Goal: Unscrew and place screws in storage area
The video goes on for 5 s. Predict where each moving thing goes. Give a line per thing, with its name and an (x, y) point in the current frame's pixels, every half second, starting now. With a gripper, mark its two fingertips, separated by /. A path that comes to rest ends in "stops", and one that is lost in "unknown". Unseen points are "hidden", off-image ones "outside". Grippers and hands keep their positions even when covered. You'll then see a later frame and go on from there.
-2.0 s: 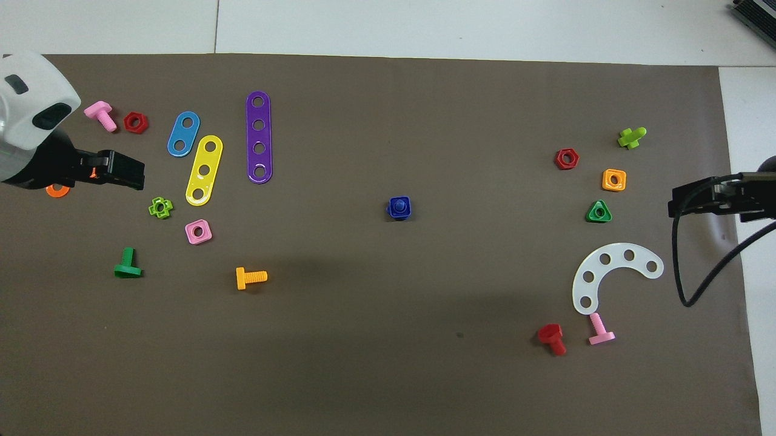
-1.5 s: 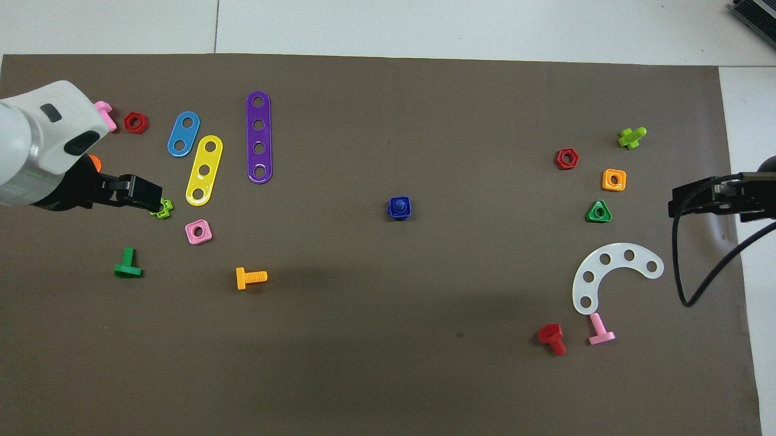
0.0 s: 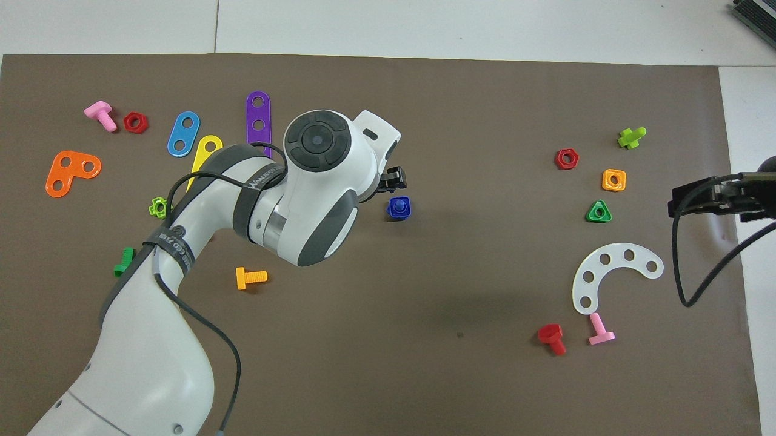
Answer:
robot's left gripper: (387, 183)/(344, 191) (399, 184)/(358, 191) (407, 192)/(369, 198) (409, 190)/(373, 196) (410, 191)/(376, 197) (410, 195)/(378, 200) (410, 199)/(381, 203) (408, 200)/(383, 204) stops

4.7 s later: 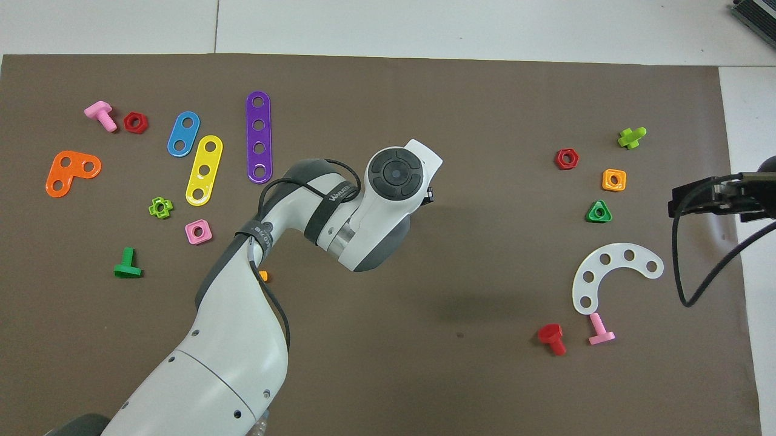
blue square nut: hidden hidden hidden hidden (291, 171) (262, 200) (255, 212) stops
robot's left gripper: (404, 200)/(384, 204) (403, 199)/(383, 202) (399, 191)/(378, 195) (364, 169)/(342, 174) (290, 167)/(268, 168) (262, 194)/(240, 194) (264, 206)/(235, 203) (240, 188)/(194, 188) (168, 191)/(112, 194) (130, 190)/(65, 194) (128, 194)/(61, 198)
robot's right gripper: (745, 212)/(676, 208) (745, 212)/(676, 208) (745, 212)/(676, 208) (746, 212)/(677, 208) (677, 199)/(611, 196) (536, 192)/(479, 187) (433, 192)/(386, 188) (417, 194)/(375, 192) (411, 201)/(388, 200) stops

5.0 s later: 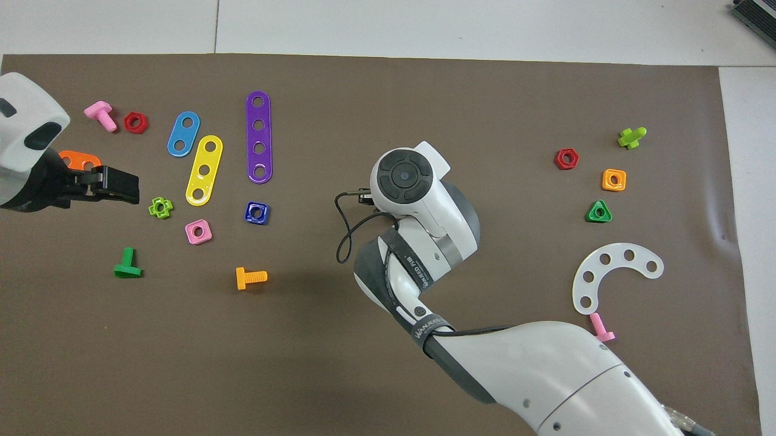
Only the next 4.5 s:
blue triangular-head screw: hidden hidden hidden hidden (549, 189) (558, 203) (563, 210) stops
robot's left gripper: (128, 193)/(61, 198) (130, 195)/(64, 197) (133, 196)/(68, 196) (133, 197)/(68, 196) (133, 197)/(68, 196) (135, 203)/(71, 202) (134, 204)/(70, 203) (129, 203)/(64, 202) (113, 193)/(46, 194) (119, 191)/(54, 192)
robot's right gripper: (407, 200)/(385, 199) (408, 202)/(387, 201) (401, 200)/(392, 200) (420, 182)/(411, 182) (550, 174)/(540, 174) (570, 198)/(561, 198) (575, 203)/(566, 204) (611, 186)/(567, 185) (705, 179)/(643, 171) outside/(705, 194)

